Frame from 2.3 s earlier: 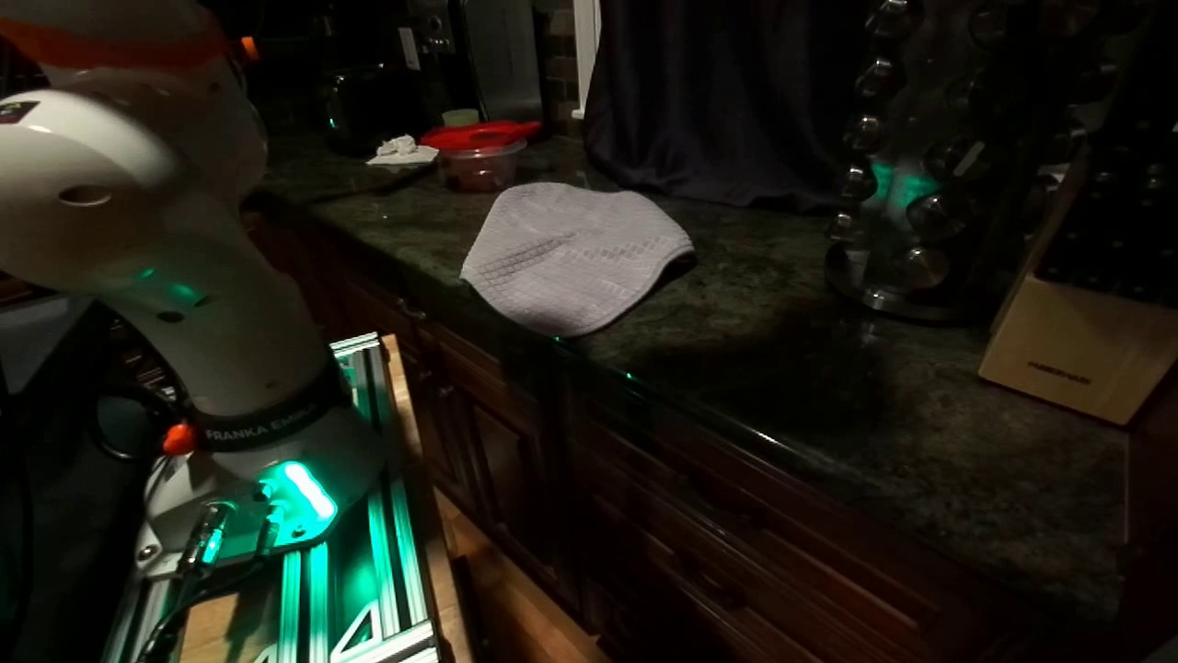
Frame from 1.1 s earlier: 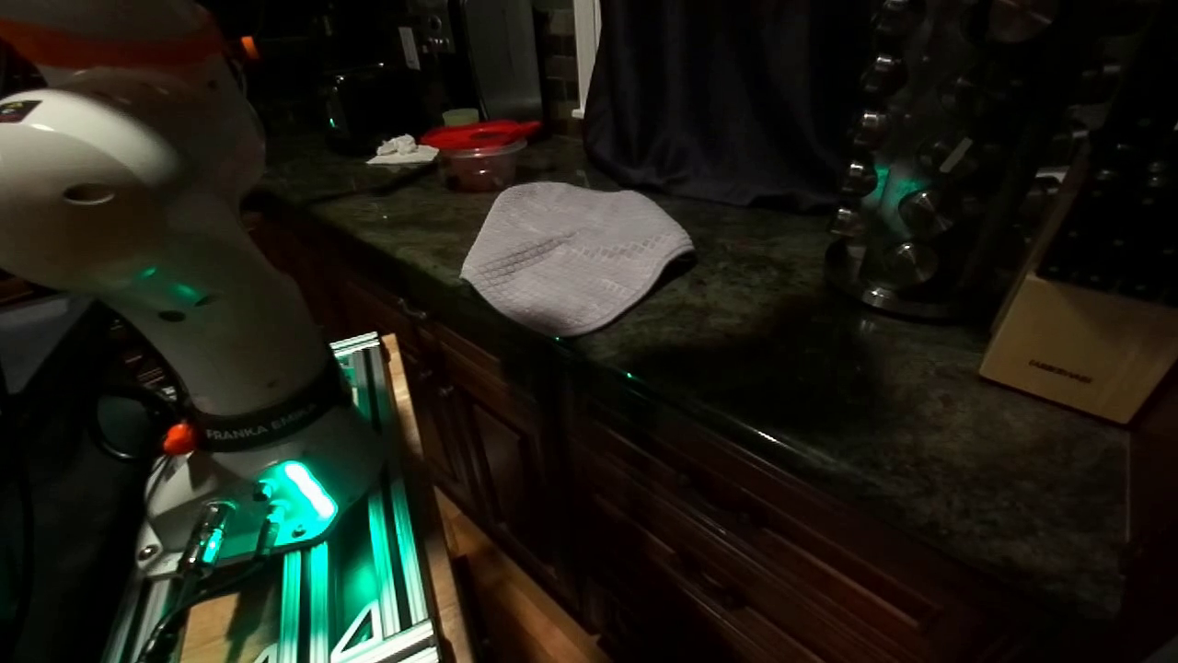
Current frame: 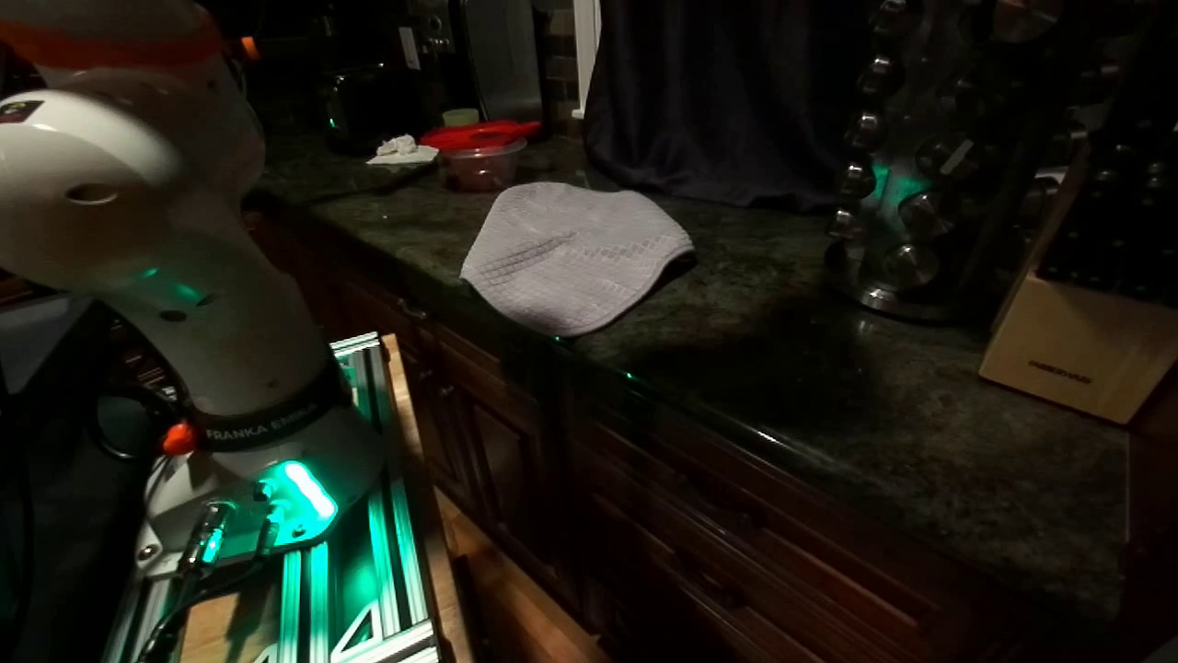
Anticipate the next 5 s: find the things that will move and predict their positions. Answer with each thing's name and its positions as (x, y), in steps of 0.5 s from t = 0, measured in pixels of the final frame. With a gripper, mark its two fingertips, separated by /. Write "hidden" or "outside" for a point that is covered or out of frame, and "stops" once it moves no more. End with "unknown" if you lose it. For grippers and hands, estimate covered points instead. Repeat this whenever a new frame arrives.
glass spice jar with metal lid: (979, 20) (978, 20) (973, 21) (964, 22) (963, 19) (957, 23) (972, 27) (984, 30) (996, 28) (1008, 18) (997, 16)
revolving metal spice rack: (942, 131) (941, 131) (930, 132) (914, 133) stops

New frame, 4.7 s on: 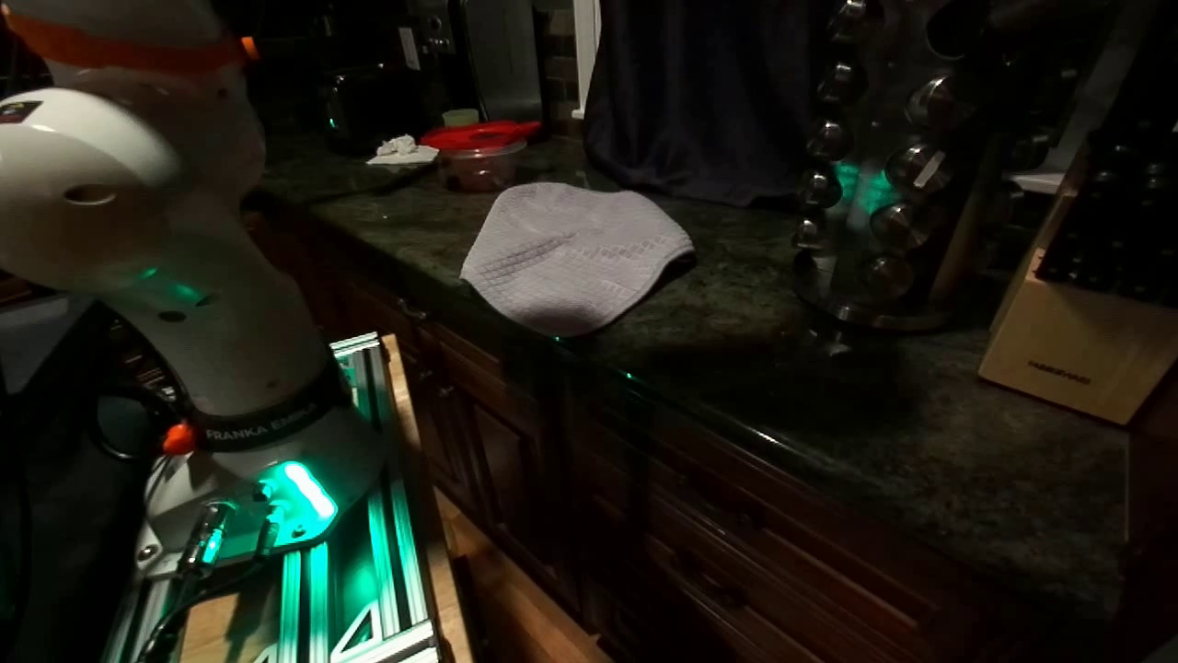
glass spice jar with metal lid: (1012, 15) (990, 16) (936, 12) (879, 8) (811, 15) (752, 21) (740, 31) (727, 42) (709, 67) (674, 132) (685, 157)
black robot gripper: outside outside outside outside outside outside outside outside (713, 36)/(746, 50) (674, 104)/(707, 115) (683, 132)/(717, 139)

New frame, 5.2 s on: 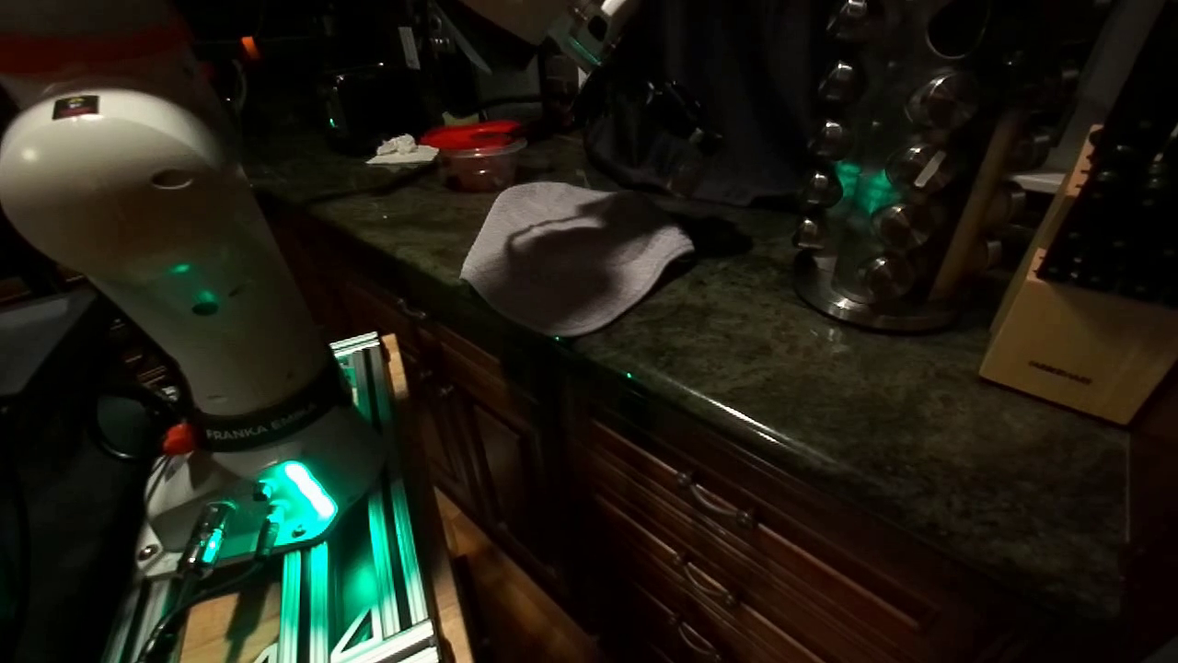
glass spice jar with metal lid: (690, 166) (702, 188) (706, 210) (709, 232) (712, 256) (720, 271) (726, 279) stops
black robot gripper: (688, 142)/(722, 147) (699, 168)/(732, 170) (702, 189)/(737, 187) (705, 210)/(742, 204) (710, 231)/(746, 225) (718, 251)/(753, 242) (724, 260)/(757, 250) (727, 265)/(761, 254) (715, 265)/(768, 244) (711, 239)/(770, 208) (714, 178)/(771, 152)

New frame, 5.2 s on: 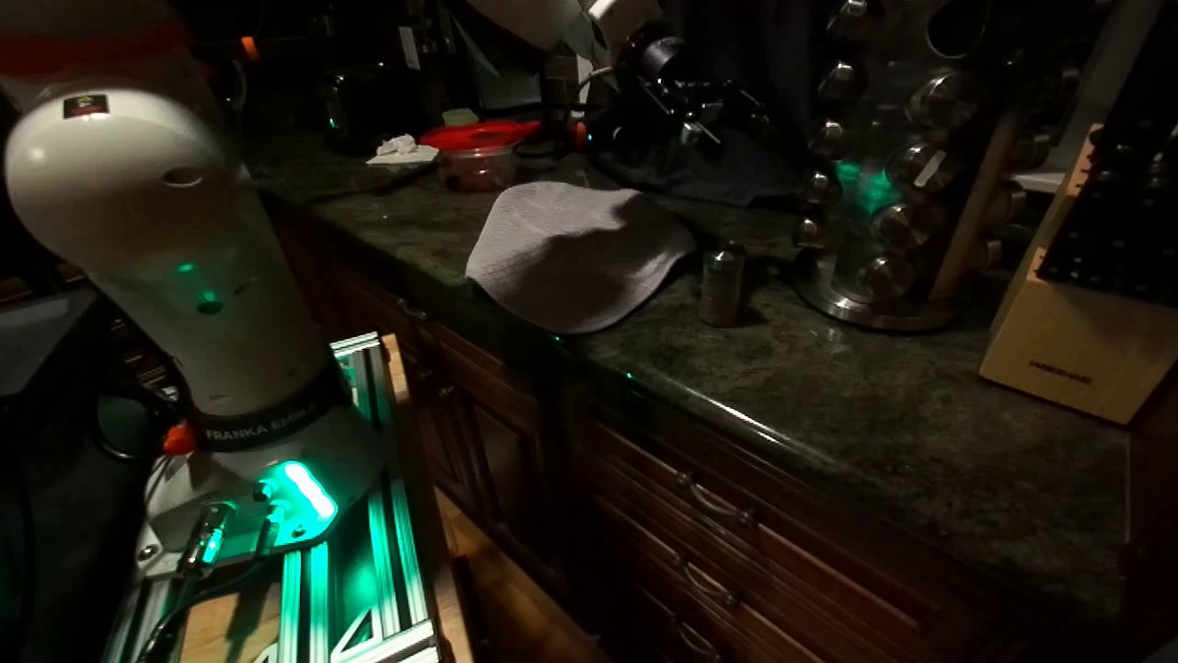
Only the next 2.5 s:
black robot gripper: (718, 142)/(771, 122) (744, 92)/(792, 71) (751, 94)/(796, 72) (754, 104)/(799, 81) (757, 121)/(803, 96) (760, 134)/(806, 109)

